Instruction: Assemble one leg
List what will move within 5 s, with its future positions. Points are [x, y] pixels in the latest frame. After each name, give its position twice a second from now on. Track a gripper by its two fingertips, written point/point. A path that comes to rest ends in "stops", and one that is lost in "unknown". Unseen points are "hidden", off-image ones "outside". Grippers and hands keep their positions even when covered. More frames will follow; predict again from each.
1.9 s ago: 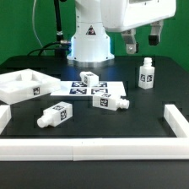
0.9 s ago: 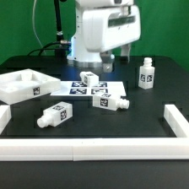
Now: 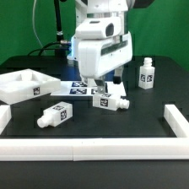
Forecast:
white table leg with tags: [110, 102] [110, 102] [109, 102] [119, 95] [124, 93] [128, 92] [128, 92] [128, 90] [131, 89] [135, 92] [137, 93]
gripper: [103, 92]/[115, 85] [102, 107]/[114, 99] [105, 105]/[111, 102] [115, 100]/[118, 96] [123, 97]/[123, 93] [131, 95]/[124, 93] [131, 96]/[122, 94] [142, 89]/[131, 88] [136, 91]/[125, 89] [142, 94]/[132, 92] [149, 95]/[130, 91]

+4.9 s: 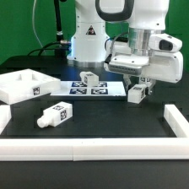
gripper: [146, 95]/[133, 92] [141, 91]/[118, 85] [122, 74]/[97, 67] [116, 72]/[92, 65] [90, 75]/[71, 66] [82, 76]/[65, 68] [67, 70]/[58, 61] [53, 68]/[50, 60] [46, 69]/[47, 61] [36, 62]/[45, 54] [22, 46]/[37, 38]

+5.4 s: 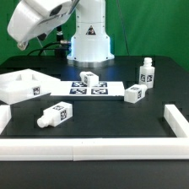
white square tabletop: [22, 85] [22, 85] [22, 85] [22, 85] [22, 85] [22, 85] [22, 85] [25, 84] [27, 84] [30, 83] [51, 82]
gripper: [23, 47]/[39, 39] [19, 49]/[43, 41] [18, 50]/[45, 46] [8, 61]/[34, 55] [1, 72]/[25, 63] outside/[16, 74] outside/[8, 80] outside/[10, 85] outside/[1, 89] outside [20, 85]/[22, 84]

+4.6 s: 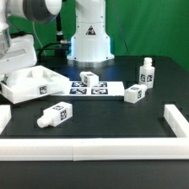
white square tabletop: [31, 83] [56, 82] [63, 79] [72, 81] [84, 86] [99, 91] [114, 95] [120, 107] [130, 117] [137, 124] [136, 125]
gripper: [0, 88]/[2, 88] [20, 84]/[22, 83] [15, 85]/[18, 84] [33, 78]/[36, 78] [39, 83]/[42, 83] [60, 87]/[63, 87] [67, 90]/[70, 90] [77, 102]/[80, 102] [89, 115]/[92, 115] [93, 121]/[96, 121] [81, 120]/[107, 122]

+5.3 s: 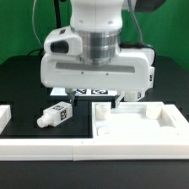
white table leg with tags: [135, 93] [135, 93] [135, 93] [135, 93] [135, 93] [135, 93] [136, 93] [137, 93] [137, 92] [136, 87] [138, 79]
gripper: [78, 105]/[110, 107] [87, 88]/[119, 90] [100, 85]/[129, 90] [110, 81]/[138, 86] [115, 87]/[140, 91] [114, 87]/[139, 91] [119, 89]/[143, 93] [124, 91]/[148, 96] [130, 93]/[140, 94] [127, 83]/[139, 84] [118, 79]/[130, 80]

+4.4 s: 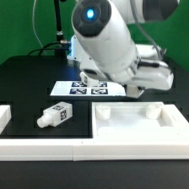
white table leg with tags: [136, 89] [137, 81] [139, 72] [148, 71] [159, 73] [165, 80] [164, 94] [167, 102] [171, 107] [171, 111] [170, 112]
gripper: [129, 89]/[140, 91] [117, 76]/[130, 76] [132, 66]/[146, 65] [134, 68]/[149, 67] [156, 58]/[173, 56] [157, 65]/[173, 63] [154, 77]/[171, 76] [159, 91]/[175, 90] [163, 93]/[179, 92] [162, 99]/[178, 98] [162, 100]/[178, 99]

